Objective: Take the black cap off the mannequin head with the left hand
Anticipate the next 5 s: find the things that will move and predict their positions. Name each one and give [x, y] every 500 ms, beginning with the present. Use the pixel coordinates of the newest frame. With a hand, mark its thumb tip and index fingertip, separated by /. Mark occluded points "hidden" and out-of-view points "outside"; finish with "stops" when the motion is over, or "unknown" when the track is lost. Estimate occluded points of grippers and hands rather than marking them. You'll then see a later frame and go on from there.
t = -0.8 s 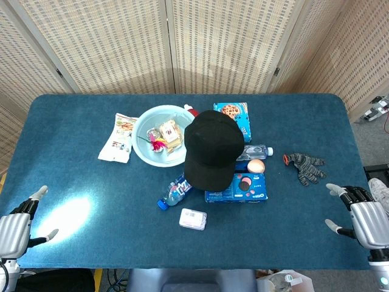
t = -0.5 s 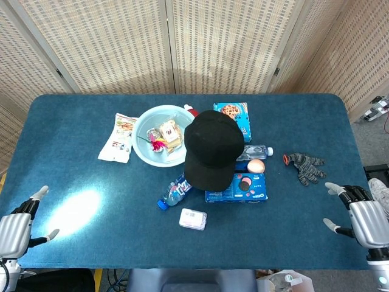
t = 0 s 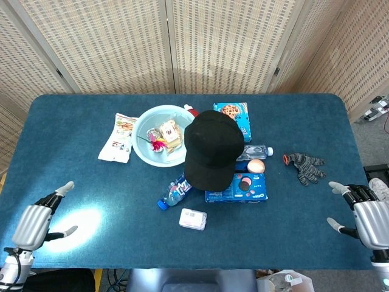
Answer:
black cap: [213, 150] [213, 150] [213, 150] [213, 150] [213, 150] [213, 150] [213, 149] [213, 147] [213, 141] [214, 130] [194, 116]
left robot hand: [77, 227]/[72, 182] [102, 222]/[105, 178] [141, 217]/[152, 187] [168, 208]/[180, 186] [186, 200]/[196, 183] [194, 192]/[201, 181] [199, 187]/[203, 180] [202, 185]/[205, 178] [205, 174]/[207, 167] [205, 153]/[206, 146] [186, 124]/[185, 118]
right robot hand: [328, 219]/[329, 183] [332, 219]/[335, 183] [336, 221]/[339, 185] [338, 222]/[341, 185] [341, 223]/[346, 186] [345, 224]/[351, 188] [348, 225]/[355, 188] [350, 225]/[357, 189] [350, 225]/[358, 189] stops

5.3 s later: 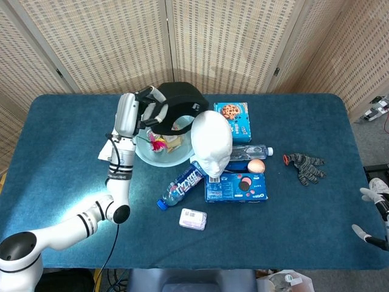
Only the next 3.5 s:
black cap: [176, 108] [135, 118] [107, 122] [85, 131] [90, 149] [105, 161] [109, 169] [107, 176]
pink and yellow feather shuttlecock: [156, 144] [145, 149] [147, 148] [155, 142] [156, 139] stops
left robot hand: [167, 105]/[165, 100] [127, 112]/[124, 107] [94, 114]/[90, 109] [77, 123]/[74, 118] [85, 144]/[82, 139] [107, 171]/[106, 166] [114, 194]/[121, 176] [104, 209]/[115, 176]
right robot hand: [353, 226]/[360, 189] [347, 224]/[353, 188] [344, 224]/[350, 188] [342, 224]/[348, 187] stops

